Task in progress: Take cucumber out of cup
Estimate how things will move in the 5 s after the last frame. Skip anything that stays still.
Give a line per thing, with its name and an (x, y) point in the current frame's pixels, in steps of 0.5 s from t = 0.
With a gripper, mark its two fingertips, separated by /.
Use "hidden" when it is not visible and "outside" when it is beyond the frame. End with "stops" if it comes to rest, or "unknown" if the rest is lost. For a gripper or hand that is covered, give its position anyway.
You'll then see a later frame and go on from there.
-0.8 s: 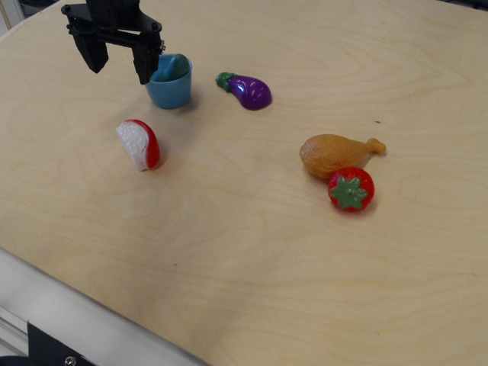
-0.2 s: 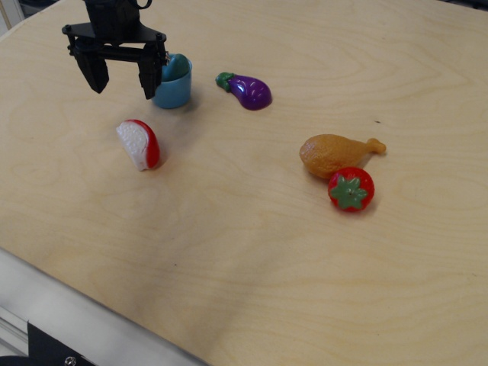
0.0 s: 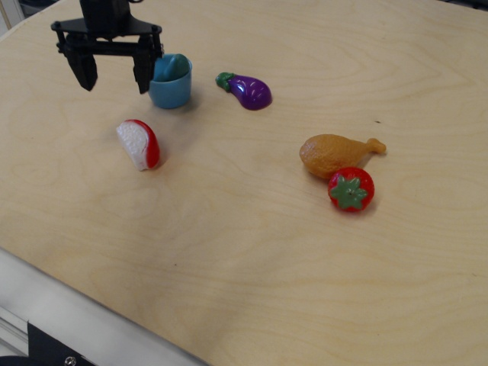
green toy cucumber: (172, 72) (172, 72) (172, 72) (172, 72) (172, 72) (173, 73) (171, 75) (149, 49) (163, 62) (199, 109) (238, 130)
black robot gripper: (89, 90)/(143, 93) (127, 72)/(171, 63) (161, 63)/(194, 43) (170, 67)/(202, 45) (175, 75)/(205, 53) (183, 81)/(208, 64) (190, 81)/(207, 70) (169, 52)/(187, 40) (176, 71)/(200, 60) (206, 127)/(234, 116) (243, 151)/(271, 144)

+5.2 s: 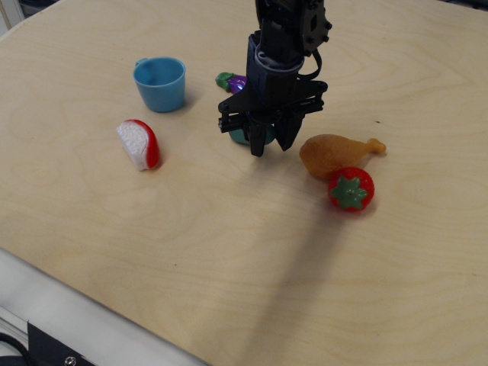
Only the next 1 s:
green toy cucumber: (253, 134) (263, 141) (259, 140)
black robot gripper: (258, 156)/(285, 150) (252, 159)/(287, 150) (239, 164)/(290, 150)

